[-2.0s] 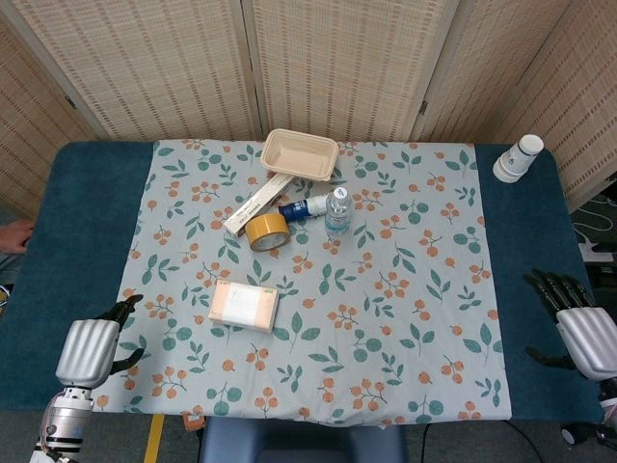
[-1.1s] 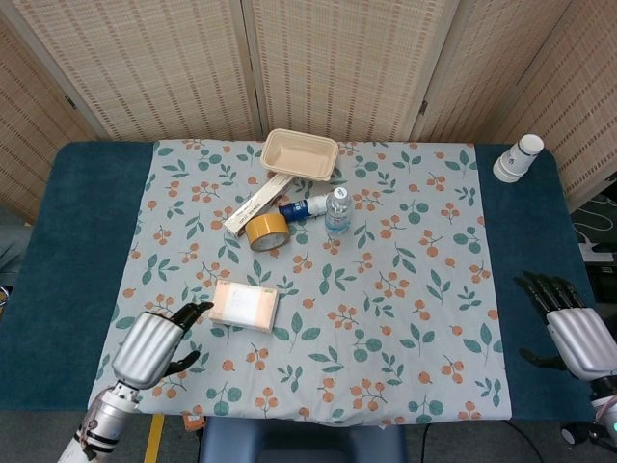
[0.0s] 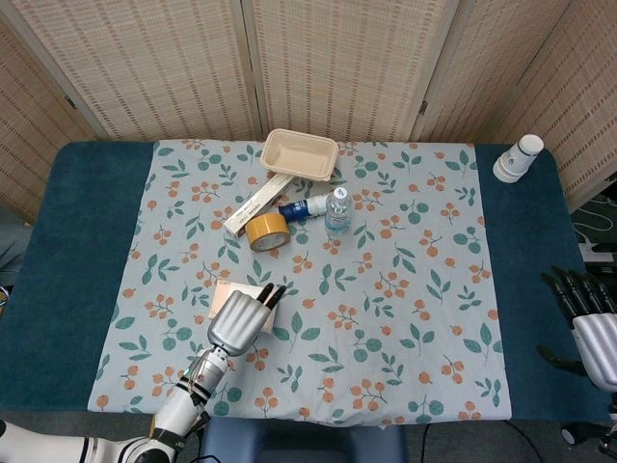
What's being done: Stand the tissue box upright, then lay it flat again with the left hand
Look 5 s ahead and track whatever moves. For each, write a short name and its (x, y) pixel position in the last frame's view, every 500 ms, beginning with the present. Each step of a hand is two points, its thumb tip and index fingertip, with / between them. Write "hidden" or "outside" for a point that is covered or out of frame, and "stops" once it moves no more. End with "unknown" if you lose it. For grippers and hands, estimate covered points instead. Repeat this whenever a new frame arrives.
peach and white tissue pack: (244, 306) (244, 306) (244, 306) (241, 305) (277, 288) (261, 269) (241, 274) (238, 276) (235, 278) (233, 280) (232, 283)
left robot hand: (253, 335)/(285, 287) (253, 333)/(290, 282) (251, 330)/(285, 282) (248, 327)/(277, 287) (285, 312)/(298, 266) (268, 287)/(255, 241) (248, 288)/(228, 249) (246, 289)/(222, 253) (241, 291)/(218, 256) (240, 294)/(218, 256) (241, 299)/(216, 253)
right robot hand: (537, 345)/(541, 274) (539, 345)/(544, 272) (541, 344)/(547, 270) (542, 343)/(548, 269) (539, 342)/(543, 268) (536, 341)/(538, 268) (533, 344)/(533, 270) (531, 345)/(529, 272) (528, 346)/(524, 274) (524, 345)/(520, 275) (523, 345)/(518, 275)

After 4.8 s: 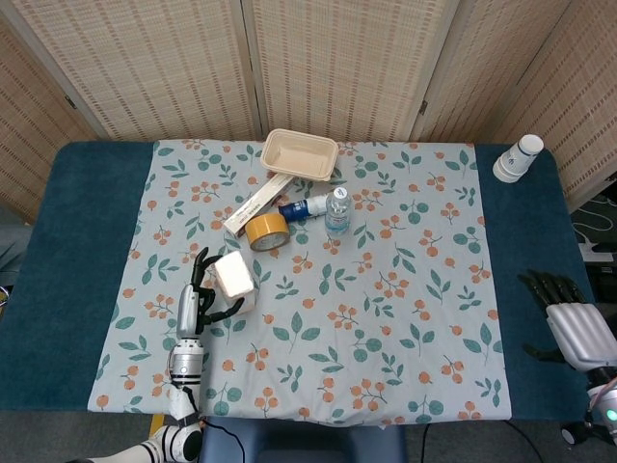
left robot hand: (243, 298)/(223, 256) (237, 301)/(206, 248) (211, 309)/(181, 255) (194, 313)/(167, 260) (204, 319)/(205, 252) (229, 316)/(242, 247) (238, 308)/(246, 239) (240, 307)/(245, 238) (237, 305)/(239, 238) (231, 304)/(231, 238) (226, 302)/(224, 238)
right robot hand: (523, 345)/(518, 275) (523, 344)/(518, 274) (519, 347)/(513, 275) (516, 348)/(510, 276) (518, 346)/(513, 274) (522, 345)/(518, 272) (526, 342)/(524, 269) stops

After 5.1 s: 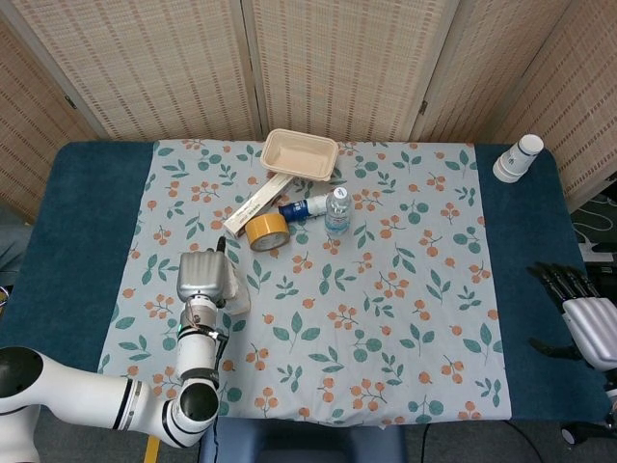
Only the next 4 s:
peach and white tissue pack: (226, 284) (231, 268) (257, 258) (255, 258) (244, 275) (248, 282) (255, 289) (253, 290) (251, 291)
left robot hand: (225, 302)/(224, 237) (231, 287)/(229, 234) (245, 280)/(236, 231) (234, 282)/(220, 238) (226, 301)/(209, 261) (231, 309)/(214, 270) (238, 313)/(224, 276) stops

